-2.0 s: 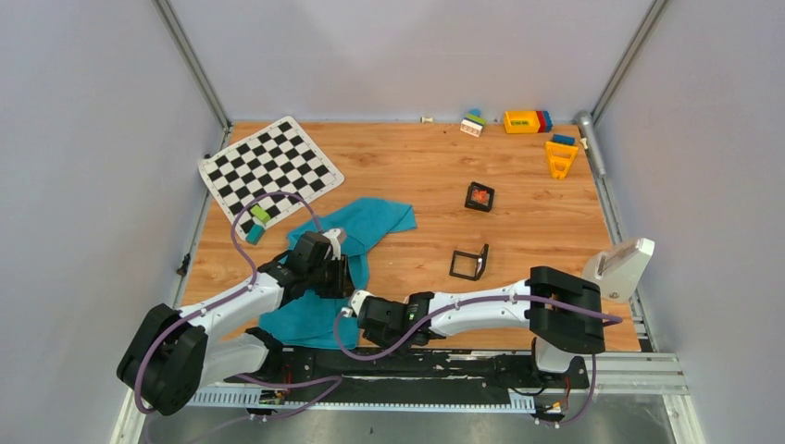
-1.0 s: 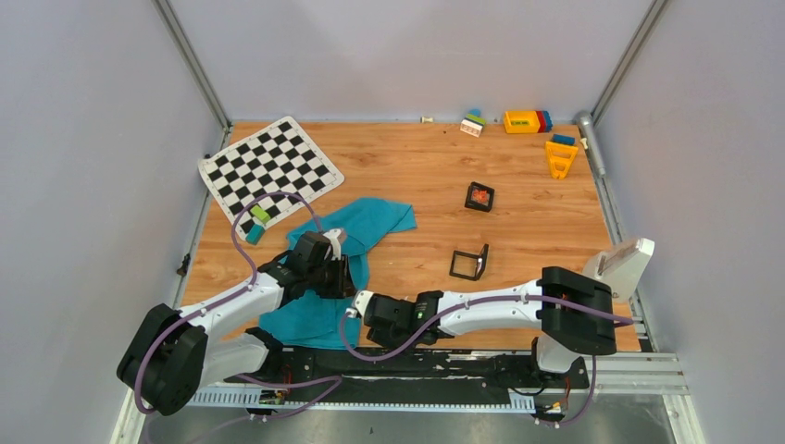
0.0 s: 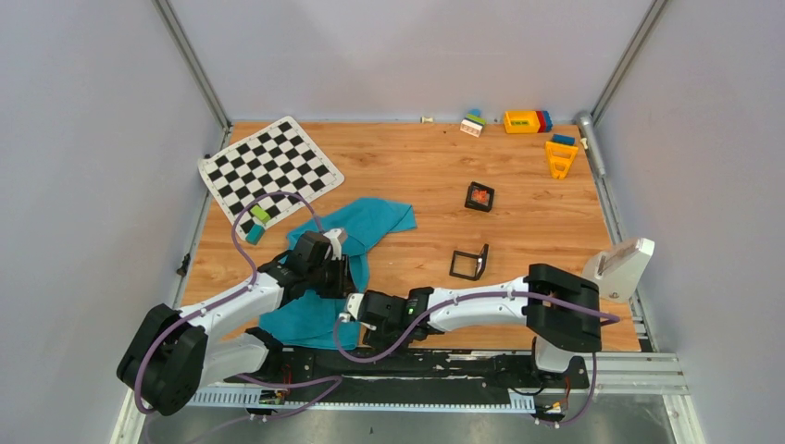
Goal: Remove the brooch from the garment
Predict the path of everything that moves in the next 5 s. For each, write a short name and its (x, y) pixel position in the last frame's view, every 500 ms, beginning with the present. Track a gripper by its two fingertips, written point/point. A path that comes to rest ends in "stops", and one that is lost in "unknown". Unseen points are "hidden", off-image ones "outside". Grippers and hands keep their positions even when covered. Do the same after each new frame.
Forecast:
round blue brooch: hidden hidden hidden hidden hidden (359, 278) (355, 267) (356, 256) (353, 266) stops
robot's left gripper: (350, 292)/(357, 292) (350, 292)/(357, 293) (350, 293)/(357, 293) (350, 293)/(357, 293) (351, 293)/(358, 294) (339, 246)/(358, 244) (314, 249)/(333, 234) (313, 255)/(332, 239) (317, 259)/(336, 246) (327, 265)/(346, 260) (339, 264)/(342, 264)
robot's right gripper: (395, 345)/(402, 322) (395, 345)/(399, 329) (395, 345)/(397, 336) (396, 344)/(398, 336) (392, 326)/(396, 318) (363, 294)/(368, 289) (348, 265)/(352, 264) (352, 247)/(358, 249) (358, 245)/(370, 249) (359, 252)/(371, 255) (353, 261)/(358, 262)

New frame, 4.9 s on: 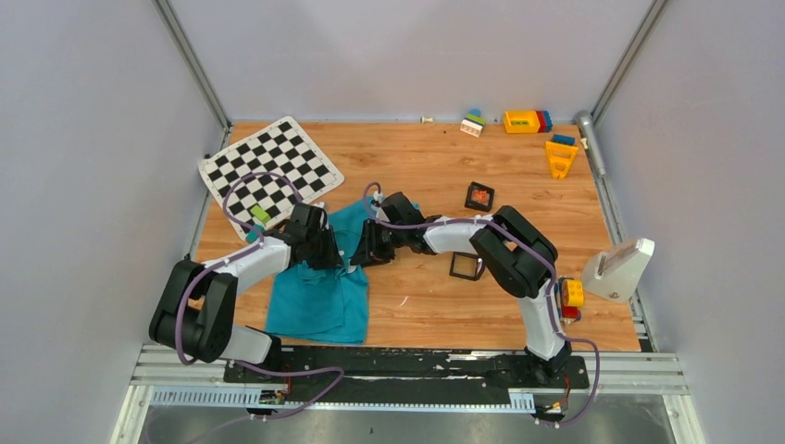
teal garment: (334, 271) (333, 274) (333, 275) (335, 276) (338, 275) (339, 276) (342, 276) (348, 274) (352, 274) (352, 275) (353, 269)
round blue brooch: (351, 269) (349, 265) (350, 263) hidden hidden hidden hidden (359, 264) (363, 264) (361, 264) (362, 256)
robot's left gripper: (338, 265)/(342, 264) (340, 265)/(342, 265) (327, 260)/(345, 259) (334, 271)/(356, 272) (338, 259)/(359, 260) (336, 270)/(361, 272) (343, 270)/(352, 270) (351, 268)/(351, 268) (355, 269)/(355, 269) (345, 259)/(345, 259) (352, 253)/(352, 253)
robot's right gripper: (352, 261)/(358, 263) (357, 260)/(358, 260) (358, 252)/(359, 252) (361, 255)/(361, 256) (361, 256)/(362, 256) (365, 259)/(365, 259) (370, 264)/(371, 264) (384, 264)/(385, 264) (383, 246)/(395, 247) (366, 258)/(378, 259) (360, 261)/(372, 264)

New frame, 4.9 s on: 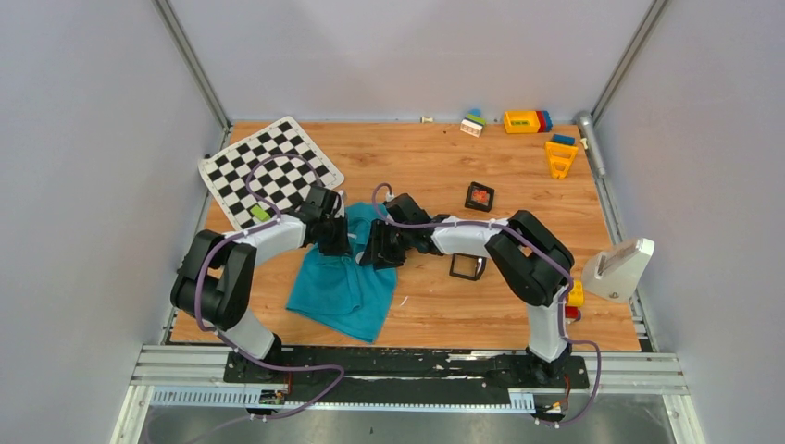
teal garment: (352, 270) (358, 260) (364, 256) (369, 254) (370, 258) (374, 260) (378, 257) (377, 263) (377, 269) stops
round blue brooch: (362, 258) (367, 247) (371, 244) (374, 242) (374, 243) (373, 241) (374, 233) (368, 237) (365, 247) (368, 252) (366, 255)
robot's left gripper: (351, 255)/(351, 255) (359, 249)/(359, 249) (363, 248)/(363, 248) (365, 247)/(365, 247) (353, 252)/(355, 252) (342, 236)/(353, 236) (325, 230)/(353, 226) (355, 248)/(370, 232) (356, 242)/(368, 228) (356, 255)/(364, 248) (359, 250)/(359, 250)
robot's right gripper: (362, 263)/(374, 265) (366, 251)/(375, 255) (378, 240)/(384, 244) (377, 241)/(379, 242) (379, 240)/(380, 240) (379, 246)/(380, 245) (380, 234)/(380, 233) (374, 233)/(374, 232) (369, 245)/(369, 244) (367, 250)/(367, 248) (365, 256)/(367, 247)

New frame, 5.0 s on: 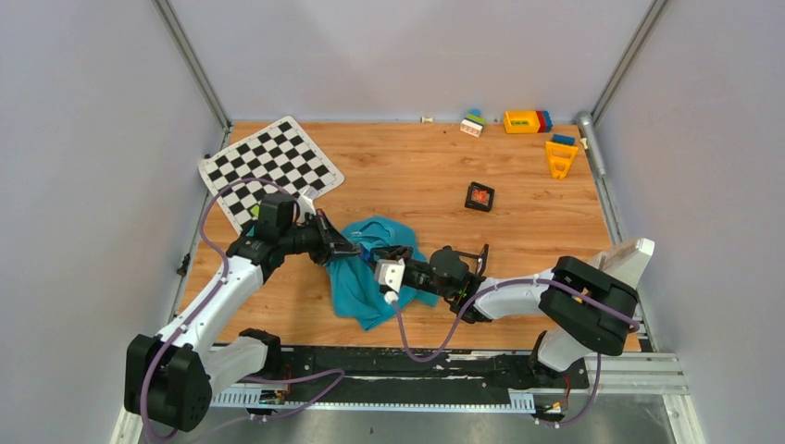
round blue brooch: (365, 255) (369, 257) (398, 259) (447, 245) (462, 255) (466, 260) stops
robot's left gripper: (359, 250)/(359, 250) (355, 251)/(355, 251) (394, 253)/(394, 253) (444, 246)/(444, 246) (461, 254)/(461, 254) (472, 256)/(472, 256) (463, 261)/(469, 262) (449, 257)/(459, 259) (448, 256)/(448, 256) stops
robot's right gripper: (365, 257)/(368, 246) (368, 257)/(377, 230) (420, 213)/(445, 197) (481, 235)/(505, 240) (487, 243)/(509, 254) (488, 243)/(511, 254) (486, 245)/(510, 256) (488, 252)/(499, 258) (483, 255)/(490, 259) (478, 256)/(482, 258) (466, 257)/(468, 258)

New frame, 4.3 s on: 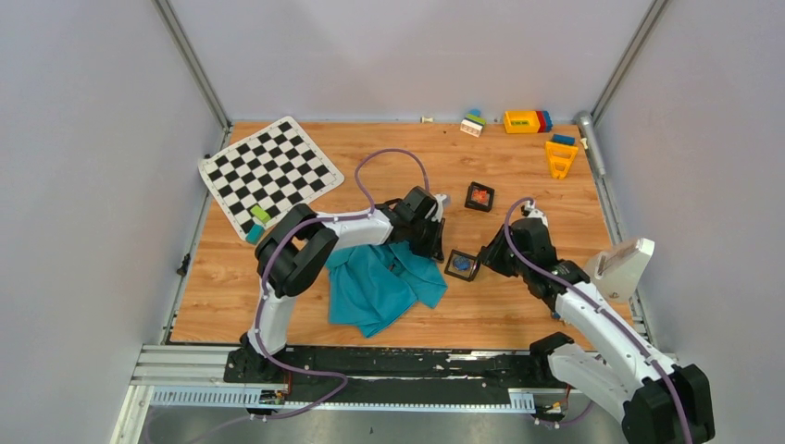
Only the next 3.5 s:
teal garment: (379, 276) (379, 276) (379, 276) (378, 269) (376, 252) (374, 242) stops
robot's left gripper: (443, 260)/(443, 260) (449, 260)/(449, 260) (441, 259)/(441, 259) (403, 248)/(403, 248) (365, 243)/(365, 243) (291, 183)/(326, 181) (257, 219)/(291, 216) (259, 216)/(292, 215)
robot's right gripper: (479, 255)/(485, 257) (470, 255)/(472, 256) (461, 252)/(463, 253) (467, 232)/(474, 233) (495, 211)/(511, 216) (528, 198)/(555, 210) (522, 211)/(551, 216) (514, 220)/(546, 223)

